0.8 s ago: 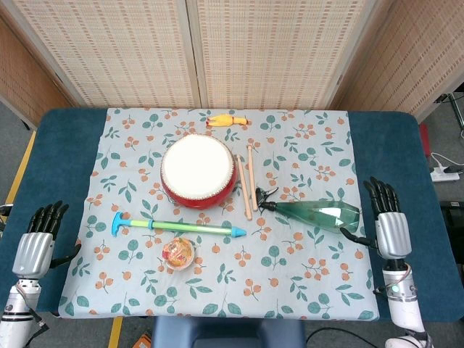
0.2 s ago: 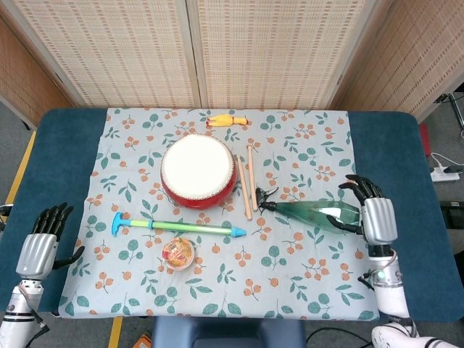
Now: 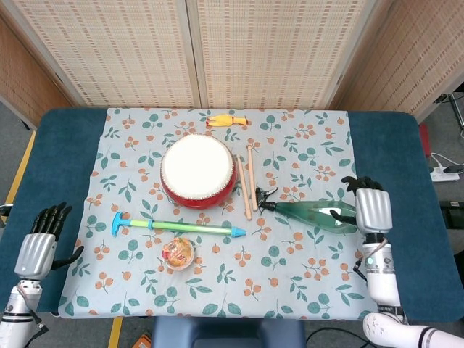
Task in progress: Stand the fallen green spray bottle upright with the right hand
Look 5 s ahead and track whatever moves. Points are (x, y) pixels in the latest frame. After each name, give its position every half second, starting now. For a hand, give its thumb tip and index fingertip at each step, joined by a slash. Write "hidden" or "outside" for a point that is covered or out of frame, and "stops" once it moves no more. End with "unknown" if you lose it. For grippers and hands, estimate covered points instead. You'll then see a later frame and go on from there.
green spray bottle: (313, 214) (313, 214) (313, 214) (313, 214) (313, 217) (313, 220) (304, 206) (311, 197) (306, 195) (308, 191) (307, 195)
right robot hand: (331, 211)/(342, 181) (289, 216)/(291, 183) (282, 218)/(283, 185) (279, 219)/(281, 187) (280, 219)/(283, 190) (278, 217)/(283, 191) (275, 205)/(286, 180) (299, 197)/(320, 178) (307, 195)/(325, 183) (310, 189)/(329, 180) (306, 190)/(325, 180)

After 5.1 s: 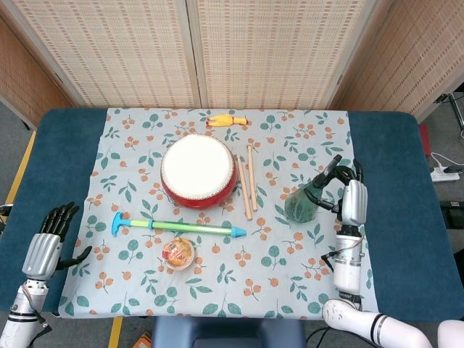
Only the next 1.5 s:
right robot hand: (305, 190)/(324, 180) (302, 194)/(324, 174) (304, 202)/(324, 175) (310, 210)/(326, 180)

